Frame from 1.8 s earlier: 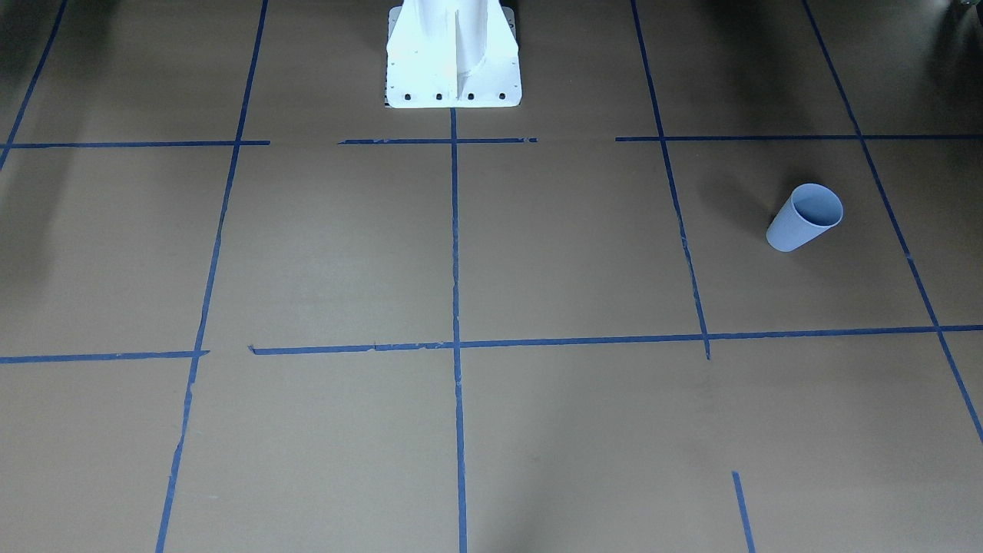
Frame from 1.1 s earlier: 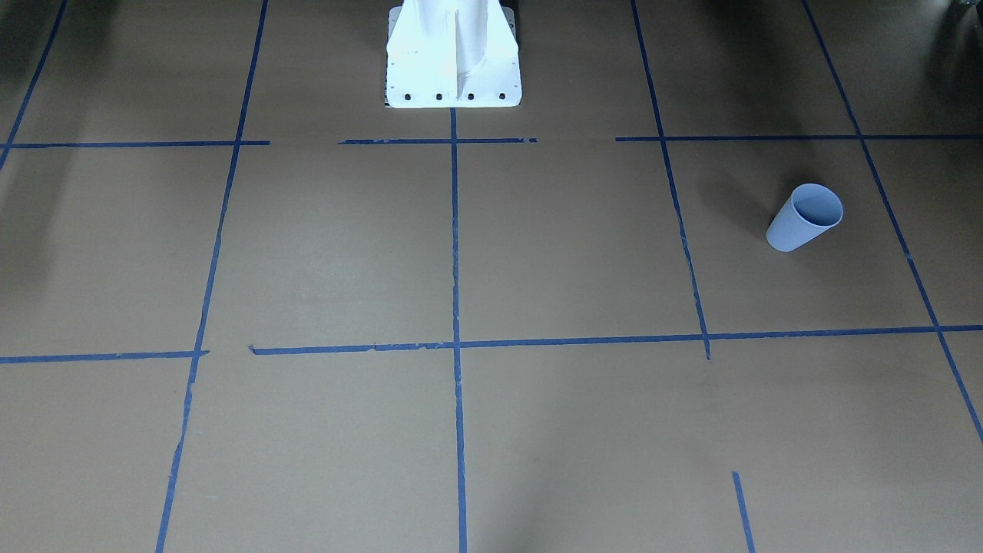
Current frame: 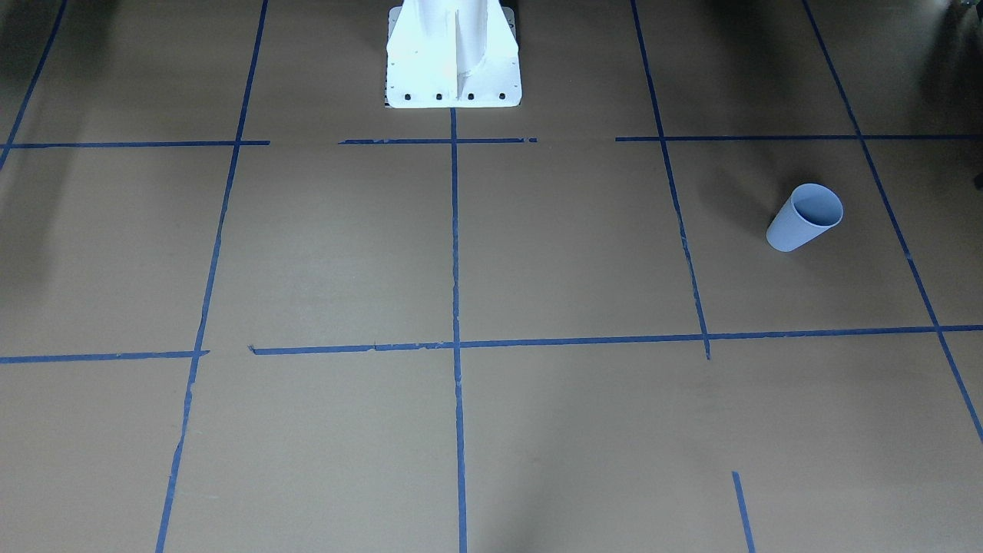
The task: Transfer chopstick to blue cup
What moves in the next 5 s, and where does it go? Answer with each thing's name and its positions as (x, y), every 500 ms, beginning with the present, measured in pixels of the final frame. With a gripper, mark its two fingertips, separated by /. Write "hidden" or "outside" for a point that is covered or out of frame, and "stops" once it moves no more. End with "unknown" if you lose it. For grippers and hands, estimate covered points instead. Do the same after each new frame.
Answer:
blue cup: (805, 217) (805, 217) (805, 217) (805, 217) (778, 218) (711, 223) (643, 227) (525, 221) (489, 220) (477, 221) (465, 222)
robot's left gripper: outside outside/(944, 209) (955, 212)/(892, 206) (931, 214)/(881, 210) (888, 219)/(883, 218) (822, 230)/(819, 229) (637, 227)/(634, 227) (519, 216)/(516, 216) (510, 216)/(508, 216) (505, 222)/(503, 223) (521, 216)/(482, 216)

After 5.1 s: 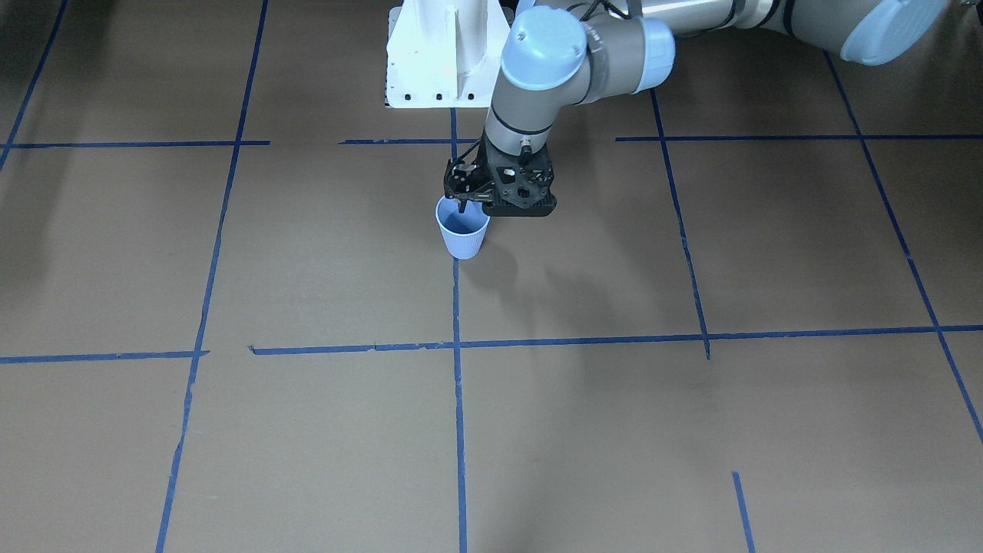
robot's left gripper: (533, 212)/(482, 211) (681, 216)/(611, 206) (977, 253)/(893, 231) outside outside outside outside stops

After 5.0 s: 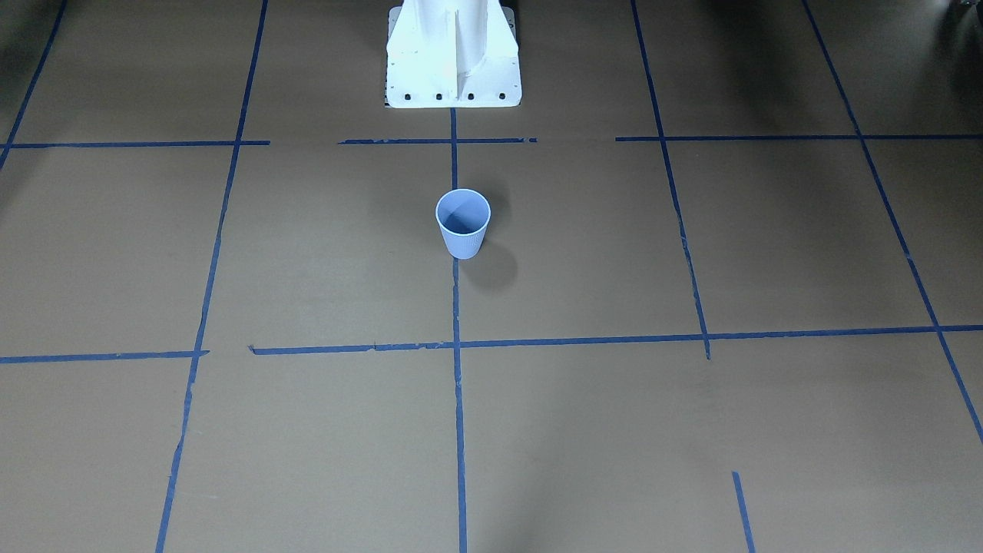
pink chopstick: hidden hidden hidden hidden hidden (184, 250) (300, 220) (409, 191) (421, 194) (433, 197) (446, 209)
robot's right gripper: outside outside outside outside outside (214, 253)/(207, 254) (364, 209)/(357, 210) (390, 198)/(383, 199) (417, 201)/(410, 201) (432, 206)/(425, 206) (438, 209)/(430, 209)

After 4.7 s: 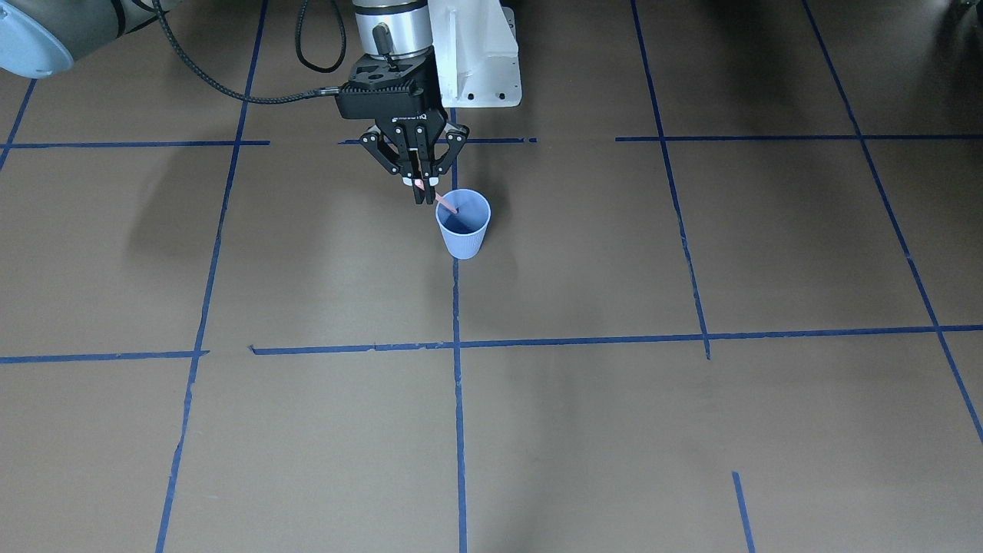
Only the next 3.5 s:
pink chopstick: (438, 198) (453, 218) (464, 230) stops
robot's right gripper: (435, 207)/(429, 207) (445, 212)/(423, 211) (446, 215)/(379, 212) (315, 248)/(242, 246) (148, 275)/(72, 285) outside outside outside

